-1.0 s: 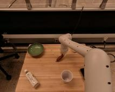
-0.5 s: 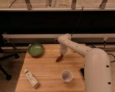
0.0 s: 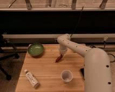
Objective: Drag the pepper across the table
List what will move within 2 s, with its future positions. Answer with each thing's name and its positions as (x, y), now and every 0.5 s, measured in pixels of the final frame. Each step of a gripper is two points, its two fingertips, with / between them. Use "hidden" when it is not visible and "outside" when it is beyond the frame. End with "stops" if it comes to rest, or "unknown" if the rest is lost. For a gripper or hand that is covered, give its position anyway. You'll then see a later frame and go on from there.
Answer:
red pepper: (59, 58) (59, 59) (58, 59) (57, 59) (57, 60)
robot's right gripper: (62, 57)/(61, 57) (61, 57)/(61, 57) (61, 57)/(60, 57) (60, 58)/(59, 57) (59, 58)/(58, 58)

